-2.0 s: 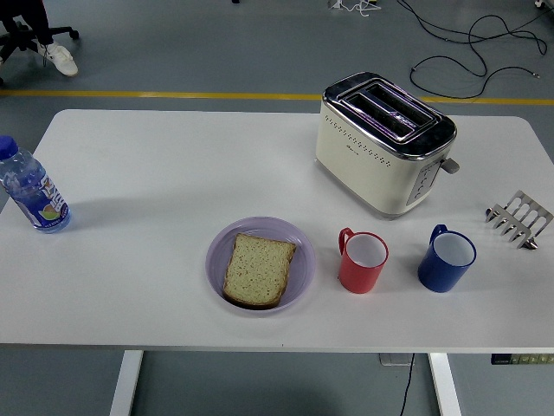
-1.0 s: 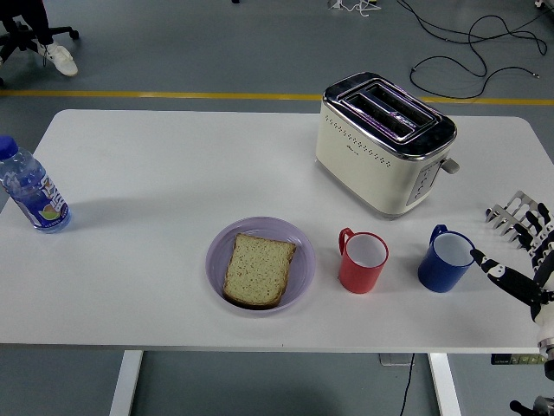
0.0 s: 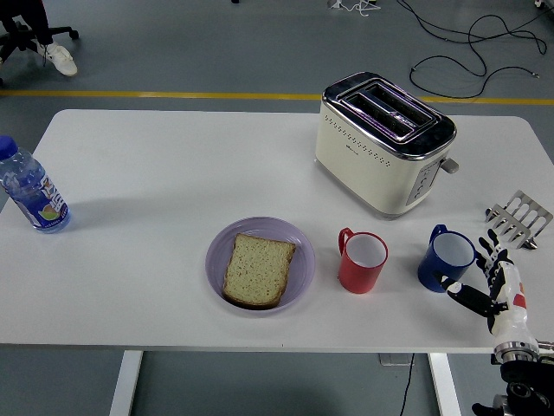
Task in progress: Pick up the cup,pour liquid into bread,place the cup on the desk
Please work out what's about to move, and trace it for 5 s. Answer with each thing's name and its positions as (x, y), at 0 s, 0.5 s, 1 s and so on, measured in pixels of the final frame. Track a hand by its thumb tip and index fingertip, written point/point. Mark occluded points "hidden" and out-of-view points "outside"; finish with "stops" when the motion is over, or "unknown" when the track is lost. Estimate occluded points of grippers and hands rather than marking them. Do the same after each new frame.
blue mug: (448, 260) (448, 260) (448, 260) (448, 260) (448, 259) (452, 257) (463, 236) (483, 192) (467, 168) (409, 171) (381, 159)
five-fingered robot hand: (436, 274)/(490, 230) (425, 263)/(480, 225) (420, 263)/(474, 227) (419, 263)/(474, 231) (420, 261)/(476, 231) (428, 254)/(477, 235) (443, 230)/(491, 221) (461, 188)/(514, 174) (438, 169)/(497, 146) (377, 180)/(428, 136) (357, 185)/(379, 127)

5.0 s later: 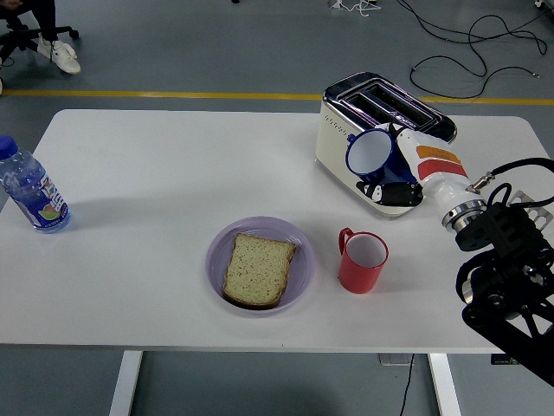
blue mug: (381, 159) (342, 177) (307, 182) (285, 176) (297, 164) (297, 172) (294, 189) (319, 147) (395, 122) (464, 109) (490, 139)
five-fingered robot hand: (357, 185)/(379, 127) (329, 203)/(328, 148) (305, 209)/(284, 160) (290, 203)/(257, 162) (303, 188)/(267, 151) (302, 197)/(269, 157) (289, 218)/(276, 163) (298, 177)/(315, 112) (368, 135)/(410, 87) (437, 113)/(492, 79) (461, 142)/(519, 114)

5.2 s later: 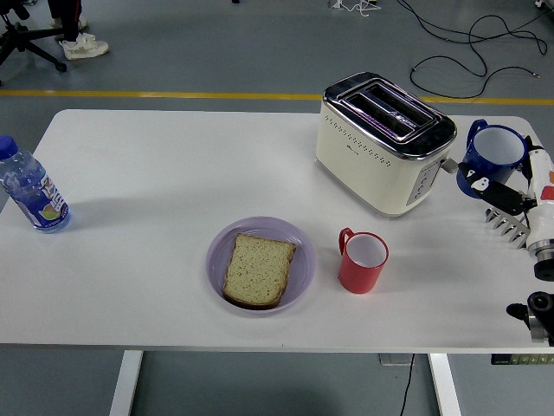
blue mug: (491, 160) (488, 200) (478, 230) (471, 242) (467, 251) (466, 256) (464, 259) (465, 259) (468, 258) (470, 258) (476, 259)
five-fingered robot hand: (460, 165)/(518, 136) (457, 205)/(514, 179) (450, 233)/(504, 209) (443, 245)/(496, 221) (439, 254)/(491, 231) (438, 258)/(490, 235) (437, 261)/(489, 237) (439, 261)/(485, 232) (442, 260)/(480, 224) (443, 262)/(485, 221) (452, 263)/(492, 219)

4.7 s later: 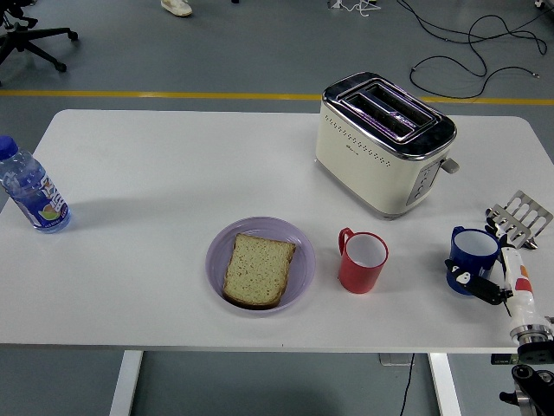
five-fingered robot hand: (446, 261)/(486, 226) (456, 264)/(497, 214) (456, 249)/(500, 197) (485, 194)/(537, 144) outside outside outside outside outside outside outside

